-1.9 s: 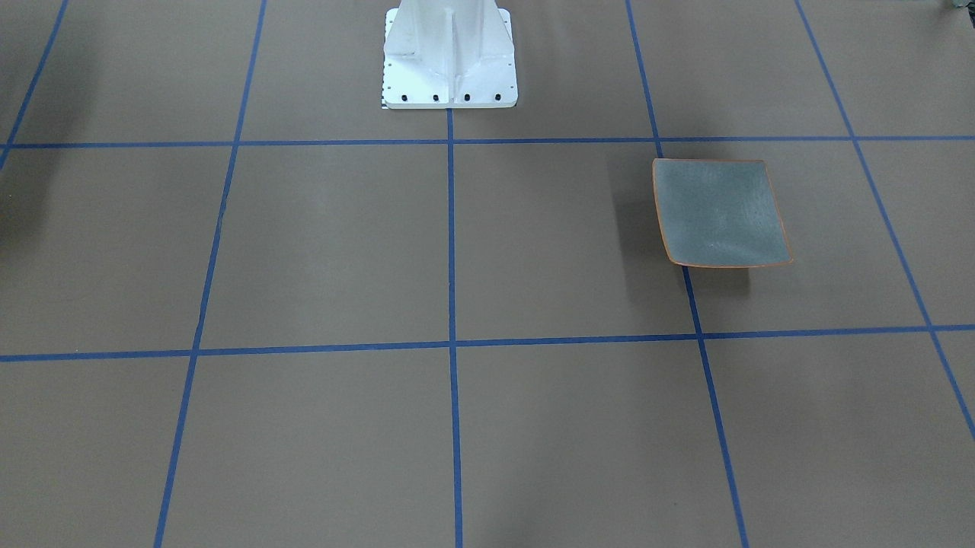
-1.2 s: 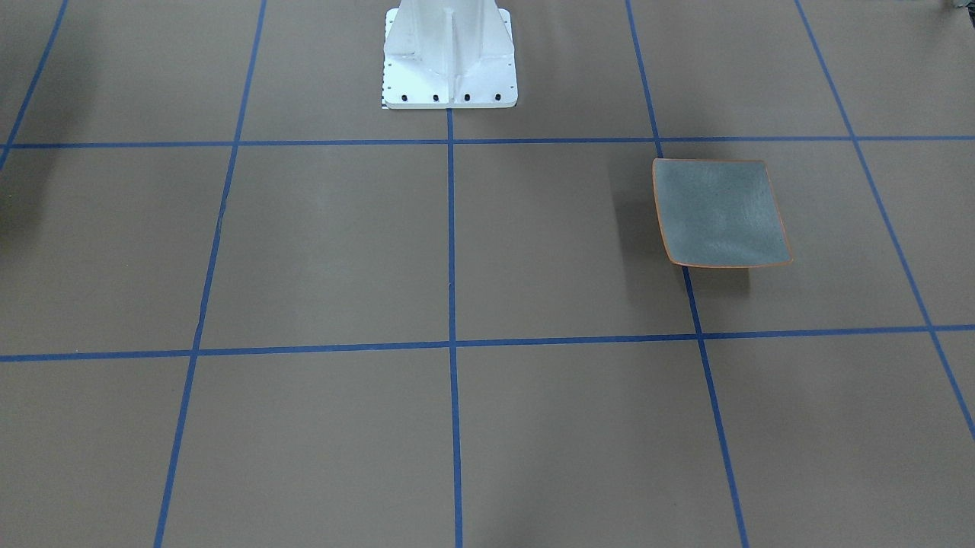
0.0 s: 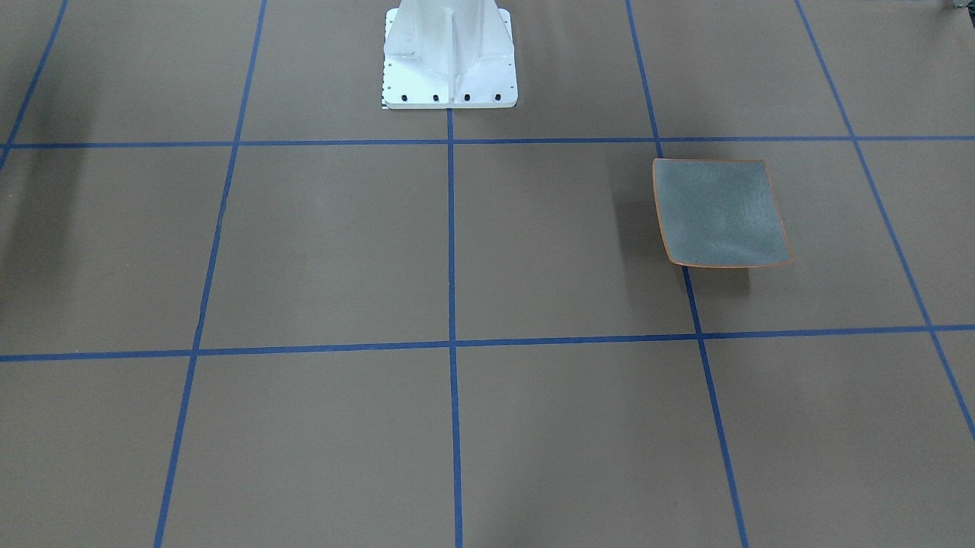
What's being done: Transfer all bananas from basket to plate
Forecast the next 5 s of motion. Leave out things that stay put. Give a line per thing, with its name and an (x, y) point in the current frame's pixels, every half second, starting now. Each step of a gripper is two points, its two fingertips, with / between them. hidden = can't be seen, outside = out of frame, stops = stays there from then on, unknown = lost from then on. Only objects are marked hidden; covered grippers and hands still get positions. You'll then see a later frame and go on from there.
yellow banana: hidden hidden (90, 263) (256, 230) (368, 203) (395, 188) (402, 182) (409, 176) (410, 175) (410, 175) (417, 180)
robot's left gripper: outside outside (905, 316)/(849, 312) (703, 298)/(660, 287) (559, 261)/(524, 237) (477, 224)/(442, 196) (447, 213)/(410, 186) (432, 207)/(395, 181) (418, 204)/(386, 183) (405, 197)/(387, 185) (407, 197)/(389, 186)
robot's right gripper: outside outside (129, 205)/(93, 209) (310, 179)/(281, 186) (386, 166)/(360, 174) (407, 152)/(382, 161) (415, 144)/(391, 155) (416, 141)/(392, 152) (417, 140)/(393, 151) (418, 140)/(390, 152) (426, 130)/(372, 151)

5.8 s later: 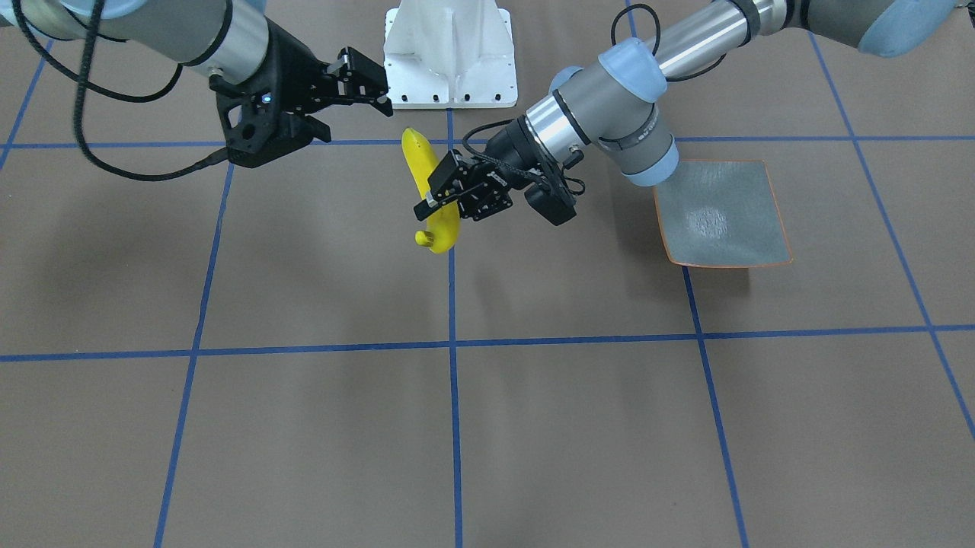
yellow banana: (434, 192) (595, 210) (702, 220) (709, 213) (715, 208) stops
robot's left gripper: (472, 243)/(455, 235) (615, 267)/(599, 260) (720, 237)/(706, 231) (738, 218)/(724, 214) (730, 214)/(712, 209) (763, 217)/(733, 209) (837, 248)/(809, 243) outside/(936, 280) outside/(964, 287) outside/(942, 284) outside/(922, 279)
robot's right gripper: (360, 117)/(303, 141) (304, 171)/(244, 187) (264, 208)/(201, 220) (254, 219)/(191, 228) (252, 222)/(189, 230) (232, 236)/(168, 242) (88, 290)/(13, 295) outside outside outside outside

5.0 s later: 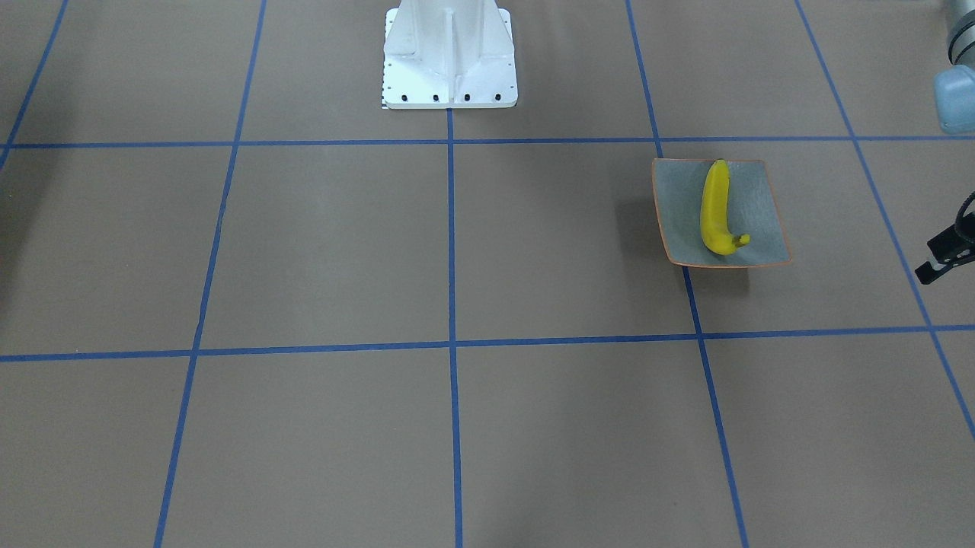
robot's left gripper: outside/(922, 280) outside/(945, 271) outside/(970, 267) outside/(972, 265) outside/(970, 261) stops

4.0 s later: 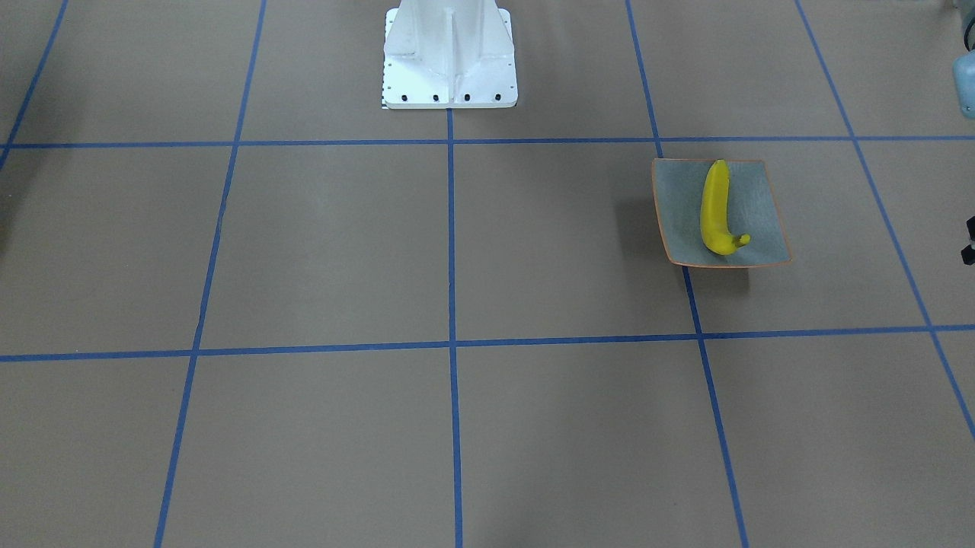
bright yellow banana: hidden hidden hidden hidden hidden hidden hidden hidden hidden (0, 172) (81, 176)
robot's left gripper: outside/(967, 260) outside/(967, 260) outside/(966, 259) outside/(965, 258) outside/(965, 258) outside/(964, 258) outside/(963, 258) outside/(963, 258) outside/(961, 260) outside/(951, 275) (931, 302)/(873, 292)
robot's right gripper: outside outside outside outside outside outside outside outside outside outside (41, 243)/(11, 246)

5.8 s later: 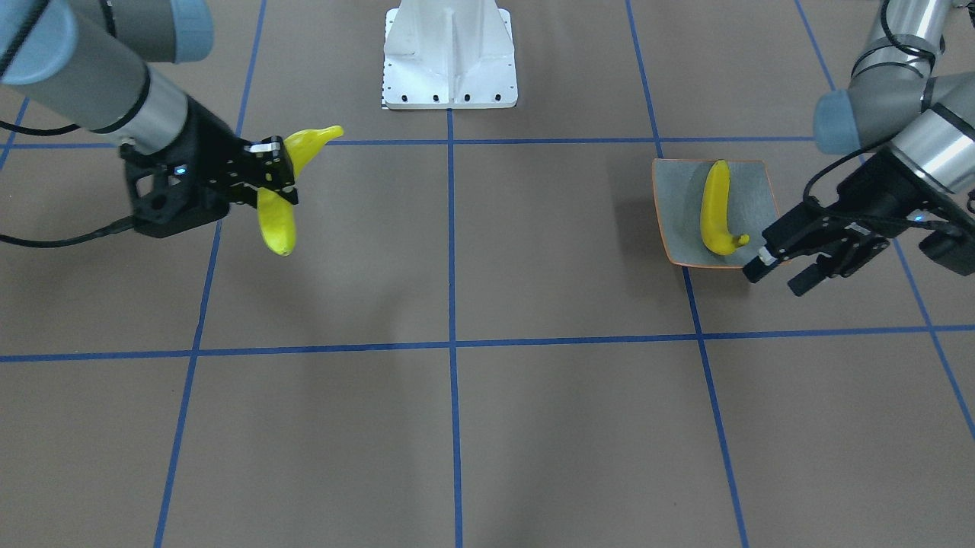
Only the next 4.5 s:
bright yellow banana: (283, 187) (336, 167) (389, 147) (430, 132) stops
robot's left gripper: (749, 281)/(708, 265) (661, 260)/(622, 234) (583, 236)/(553, 211) (529, 211)/(506, 189) (486, 192)/(462, 170) (459, 182)/(434, 159) (446, 176)/(423, 155) (438, 171)/(417, 153) stops
robot's right gripper: (338, 181)/(313, 191) (416, 147)/(393, 161) (437, 141)/(416, 156) stops

